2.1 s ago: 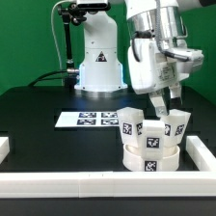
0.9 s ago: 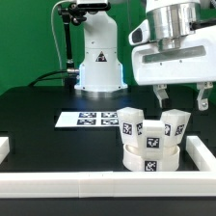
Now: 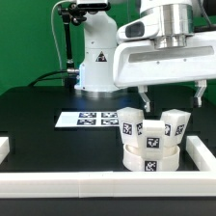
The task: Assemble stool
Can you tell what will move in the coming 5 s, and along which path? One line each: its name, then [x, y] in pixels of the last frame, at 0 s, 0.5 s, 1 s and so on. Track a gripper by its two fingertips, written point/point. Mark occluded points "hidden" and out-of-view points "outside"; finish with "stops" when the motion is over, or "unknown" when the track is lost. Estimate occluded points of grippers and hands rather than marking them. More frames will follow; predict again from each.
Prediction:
round white stool seat: [151, 157] [151, 157] [151, 157] [151, 157] [152, 157] [158, 157] [163, 156] [166, 154] [164, 153] [160, 154] [164, 153]
white tagged stool leg: [174, 129] [174, 129] [174, 129] [175, 129] [173, 130] [175, 130] [178, 129] [180, 128] [176, 128] [170, 130] [171, 132]
white tagged stool leg: [153, 140] [153, 140] [153, 140] [153, 140] [154, 140] [154, 139] [153, 137] [151, 133] [145, 130] [139, 128] [142, 128]
white tagged stool leg: [131, 127] [131, 127] [131, 127] [131, 127] [132, 127] [141, 126] [150, 124] [159, 123] [164, 122] [170, 123] [174, 123]
gripper: [154, 111]/[192, 108] [156, 111]/[188, 108] [157, 115]/[187, 112] [161, 116]/[179, 114] [160, 115]/[178, 114] [161, 115]/[181, 115] [175, 114]/[192, 114] [179, 113]/[192, 113] [178, 113]/[187, 113] [178, 117]/[179, 117] [183, 117]/[181, 118]

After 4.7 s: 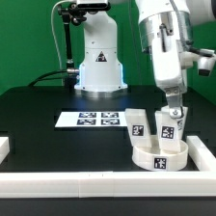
round white stool seat: [160, 154] [165, 153] stops
white tagged stool leg: [168, 131] [172, 132] stops
white tagged stool leg: [138, 128] [144, 128] stops
gripper: [179, 118]/[178, 118] [187, 110]/[187, 110] [182, 106]/[194, 104] [187, 108]/outside [183, 108]/outside [178, 107]/outside [172, 107]/[208, 106] [170, 108]/[202, 106] [166, 107]/[198, 102] [163, 111]/[185, 103] [165, 113]/[176, 104]

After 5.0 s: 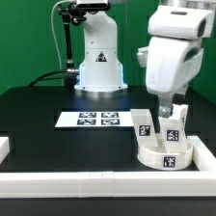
white tagged stool leg: [174, 122] [174, 122] [175, 122] [175, 123] [177, 123] [177, 123] [178, 124] [184, 125] stops
gripper: [165, 113]/[176, 104] [170, 119]/[174, 107] [174, 124]/[177, 112] [173, 127]/[176, 116] [170, 125]/[176, 119] [166, 123]/[182, 120] [165, 121]/[184, 122] [165, 119]/[185, 123] [166, 119]/[183, 125] [169, 118]/[183, 126] [172, 119]/[179, 127]

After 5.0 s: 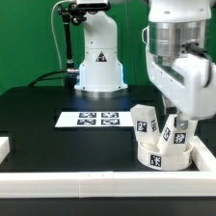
white tagged stool leg: [175, 135] [177, 136] [179, 136] stops
white tagged stool leg: [184, 125] [183, 124] [181, 124] [180, 123] stops
gripper: [172, 119]/[179, 127] [179, 120]/[177, 128] [182, 121]/[177, 128] [183, 121]/[176, 128] [185, 118]/[174, 132] [188, 111]/[181, 125] [179, 110]/[200, 121] [173, 112]/[206, 119] [172, 116]/[214, 116] [167, 118]/[208, 115] [163, 122]/[196, 117]

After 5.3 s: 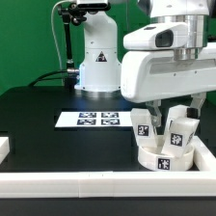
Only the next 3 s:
white tagged stool leg: [180, 137] [179, 137] [178, 138] [175, 139] [171, 140] [162, 139] [159, 140]
white tagged stool leg: [144, 128] [144, 128] [144, 128] [144, 128] [145, 128] [148, 127] [151, 126]
white tagged stool leg: [179, 124] [180, 124] [181, 125] [183, 126] [187, 127] [190, 130] [191, 133]
gripper: [162, 125]/[190, 119] [163, 126]/[190, 121] [167, 125]/[182, 122] [160, 125]/[180, 124] [161, 125]/[182, 126] [156, 124]/[175, 126] [147, 119]/[179, 123]

